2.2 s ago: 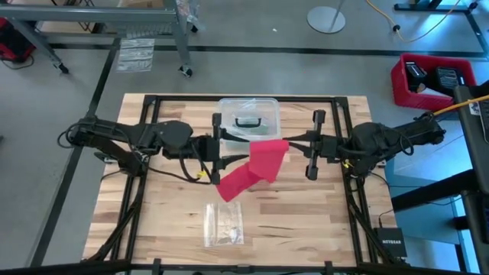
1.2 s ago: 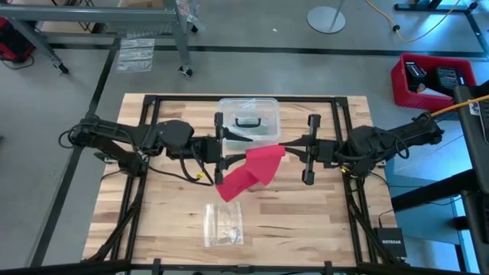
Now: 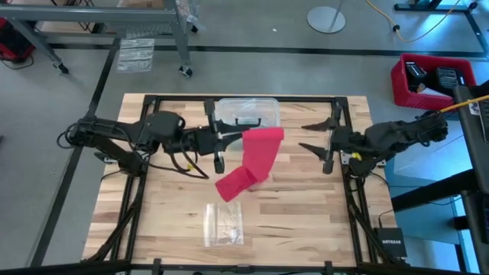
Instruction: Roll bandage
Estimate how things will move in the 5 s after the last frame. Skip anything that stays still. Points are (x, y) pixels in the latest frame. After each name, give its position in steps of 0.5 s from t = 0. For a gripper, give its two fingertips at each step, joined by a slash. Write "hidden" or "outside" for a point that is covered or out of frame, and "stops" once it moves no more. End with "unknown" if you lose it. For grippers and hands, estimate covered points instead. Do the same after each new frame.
pink bandage: (255, 162) (258, 154) (258, 155) (258, 155) (259, 155) (259, 154) (261, 151) (264, 150) (269, 154) (280, 160) (293, 170)
robot's left gripper: (250, 131)/(250, 131) (250, 116)/(250, 117) (250, 117)/(250, 117) (249, 116)/(250, 117) (249, 116)/(250, 117) (250, 117)/(250, 118) (249, 112)/(249, 113) (248, 104)/(248, 104) (254, 107)/(254, 107) (254, 111)/(254, 111) (258, 128)/(258, 128)
robot's right gripper: (299, 144)/(301, 128) (282, 162)/(284, 149) (269, 155)/(272, 144) (266, 159)/(267, 149) (262, 158)/(263, 148) (262, 153)/(263, 145) (260, 160)/(260, 160) (266, 182)/(266, 181) (272, 184)/(272, 184) (285, 189)/(285, 189) (299, 173)/(299, 173)

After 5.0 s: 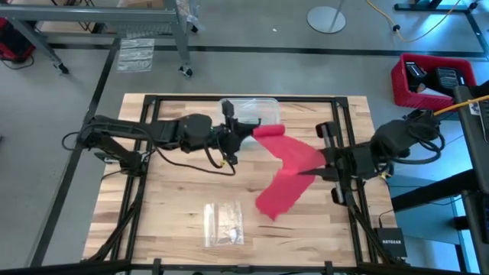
pink bandage: (293, 170) (285, 166) (286, 154) (286, 144) (282, 147) (280, 151) (280, 153) (279, 153) (277, 152) (279, 150) (274, 157)
robot's left gripper: (258, 128)/(258, 128) (266, 154)/(266, 155) (266, 159)/(266, 159) (267, 171)/(267, 172) (270, 172)/(270, 172) (270, 177)/(270, 177) (271, 174)/(270, 174) (271, 163)/(270, 164) (267, 160)/(267, 161) stops
robot's right gripper: (299, 173)/(299, 173) (293, 155)/(293, 154) (306, 119)/(306, 118) (299, 100)/(299, 100) (294, 95)/(296, 92) (280, 118)/(286, 106) (276, 122)/(282, 108) (285, 127)/(291, 118) (285, 123)/(295, 118) (296, 123)/(302, 118) (306, 118)/(313, 109)

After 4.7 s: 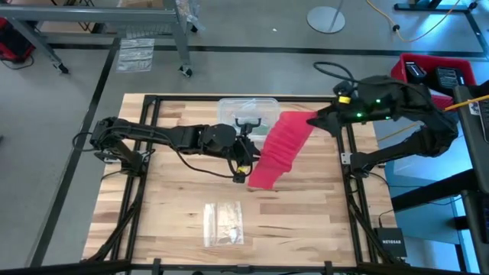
pink bandage: (280, 148) (270, 163) (270, 163) (272, 160) (274, 157) (274, 159) (278, 161) (289, 140) (297, 126) (295, 135) (291, 150)
robot's left gripper: (267, 159)/(267, 160) (267, 157)/(267, 158) (269, 150)/(269, 151) (270, 148)/(270, 149) (271, 148)/(271, 148) (270, 138)/(270, 139) (266, 135)/(266, 136) (264, 146)/(264, 147) (260, 189)/(260, 190) (250, 209)/(250, 210) (243, 226)/(243, 226)
robot's right gripper: (306, 121)/(312, 115) (306, 137)/(312, 125) (300, 181)/(302, 164) (285, 183)/(289, 168) (275, 180)/(278, 168) (275, 193)/(275, 193) (287, 197)/(287, 196) (319, 119)/(319, 118) (322, 62)/(322, 62) (329, 49)/(330, 48) (329, 53)/(331, 51)

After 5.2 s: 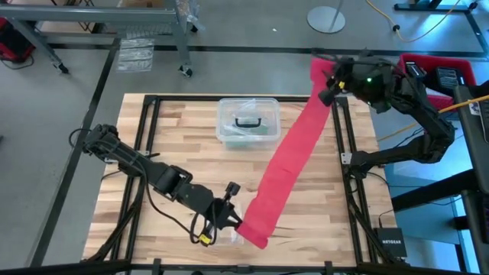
pink bandage: (291, 155) (287, 163) (282, 166) (279, 155) (285, 156) (281, 148) (278, 153) (276, 157) (270, 164) (258, 172) (247, 180)
robot's left gripper: (244, 225)/(244, 226) (243, 220)/(242, 221) (244, 217)/(244, 217) (246, 212)/(246, 213) (251, 188)/(251, 188) (256, 172)/(256, 173) (246, 163)/(246, 163) (252, 189)/(252, 189) (249, 190)/(249, 191) (249, 193)/(248, 194) (211, 200)/(210, 201)
robot's right gripper: (323, 71)/(330, 64) (310, 97)/(322, 86) (300, 112)/(307, 105) (299, 104)/(308, 97) (299, 117)/(308, 112) (279, 116)/(284, 114) (314, 106)/(295, 108) (282, 105)/(286, 97) (300, 118)/(309, 105) (304, 118)/(313, 104) (294, 142)/(301, 127)

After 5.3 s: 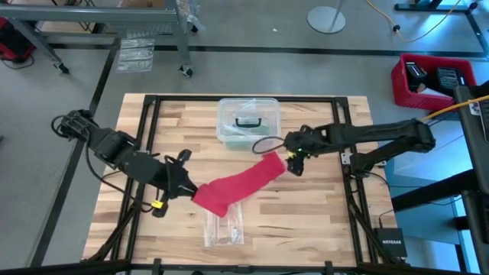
pink bandage: (240, 185) (238, 185) (237, 185) (237, 185) (237, 185) (237, 184) (237, 183) (239, 183) (243, 183) (250, 182) (260, 174)
robot's left gripper: (203, 194)/(202, 195) (204, 194)/(203, 195) (204, 194)/(203, 195) (204, 194)/(203, 195) (204, 194)/(203, 195) (203, 194)/(203, 194) (203, 194)/(203, 194) (197, 196)/(197, 196) (196, 196)/(196, 197) (212, 193)/(212, 194) (246, 153)/(246, 153)
robot's right gripper: (286, 160)/(292, 146) (274, 173)/(279, 160) (270, 177)/(270, 166) (269, 176)/(269, 169) (269, 177)/(269, 170) (269, 174)/(269, 169) (270, 167)/(270, 167) (288, 152)/(288, 152) (301, 146)/(301, 145) (301, 148)/(306, 137) (292, 156)/(293, 142)

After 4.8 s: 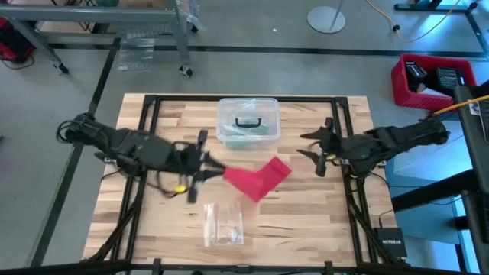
pink bandage: (258, 180) (264, 166) (263, 166) (263, 166) (263, 162) (264, 158) (264, 156) (265, 152) (265, 147) (270, 154) (276, 160)
robot's left gripper: (234, 169)/(234, 170) (251, 143)/(251, 144) (251, 143)/(251, 144) (251, 153)/(250, 154) (251, 131)/(251, 132) (251, 132)/(251, 133) (251, 131)/(251, 132) (251, 131)/(251, 132) (250, 117)/(250, 118) (251, 102)/(251, 103) (253, 109)/(254, 109)
robot's right gripper: (297, 150)/(300, 137) (278, 162)/(280, 148) (266, 164)/(267, 152) (267, 151)/(267, 151) (265, 158)/(265, 158) (269, 157)/(272, 143) (275, 167)/(276, 151) (259, 166)/(261, 153) (262, 175)/(262, 174) (271, 199)/(271, 199) (289, 217)/(289, 217)

